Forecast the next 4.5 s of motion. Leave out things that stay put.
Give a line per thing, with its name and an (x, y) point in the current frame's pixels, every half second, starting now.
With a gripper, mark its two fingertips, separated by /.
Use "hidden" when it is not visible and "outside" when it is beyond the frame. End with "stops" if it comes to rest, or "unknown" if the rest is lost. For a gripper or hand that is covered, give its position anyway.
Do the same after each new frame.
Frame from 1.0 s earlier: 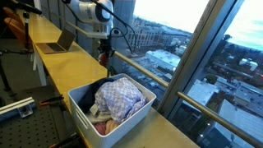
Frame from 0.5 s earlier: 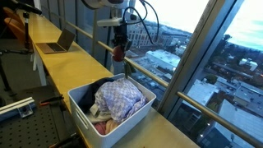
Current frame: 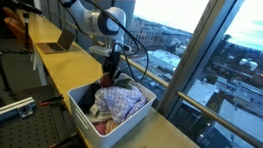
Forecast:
red plush radish with green leaves: (113, 82) (108, 95) (108, 93) stops
gripper: (111, 84)/(110, 83) (108, 103)/(106, 102) (110, 98)/(104, 95) (120, 74)/(109, 71) (119, 58)/(108, 56) (114, 55)/(104, 53) stops

